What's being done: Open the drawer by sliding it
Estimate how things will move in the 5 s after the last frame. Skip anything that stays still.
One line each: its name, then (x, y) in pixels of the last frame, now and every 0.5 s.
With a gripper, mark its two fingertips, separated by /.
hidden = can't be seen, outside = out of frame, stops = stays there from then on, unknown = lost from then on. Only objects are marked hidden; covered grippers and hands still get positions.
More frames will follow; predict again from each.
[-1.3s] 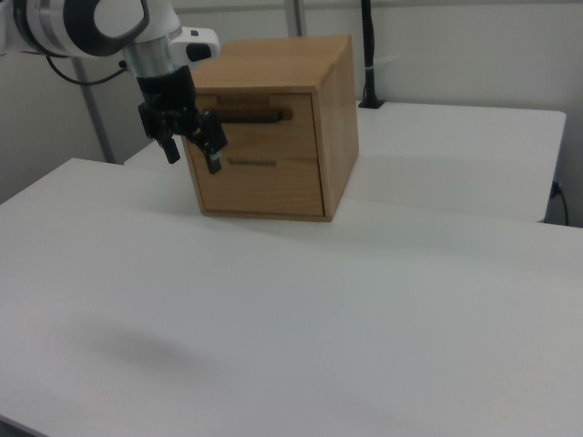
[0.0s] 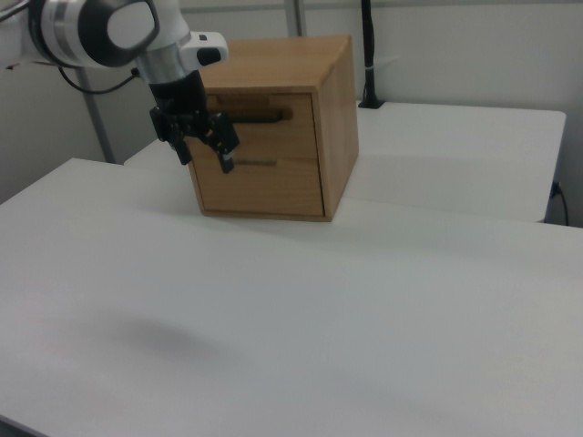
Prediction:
wooden drawer with black handle: (249, 126) (249, 126) (249, 126) (249, 126) (249, 126) (249, 126) (245, 130) (236, 142) (232, 151) (228, 159) (225, 167)
small wooden cabinet: (270, 127) (270, 127) (270, 127) (270, 127) (270, 127) (270, 127) (269, 127) (269, 127) (266, 128) (262, 128) (258, 128)
gripper: (229, 170)/(191, 163) (230, 158)/(219, 131) (244, 138)/(241, 124) (249, 134)/(246, 119) (252, 131)/(249, 116) (251, 127)/(249, 119) (246, 133)/(245, 125) (233, 153)/(231, 145) (226, 175)/(223, 168) (225, 187)/(220, 181) (216, 178)/(194, 158)

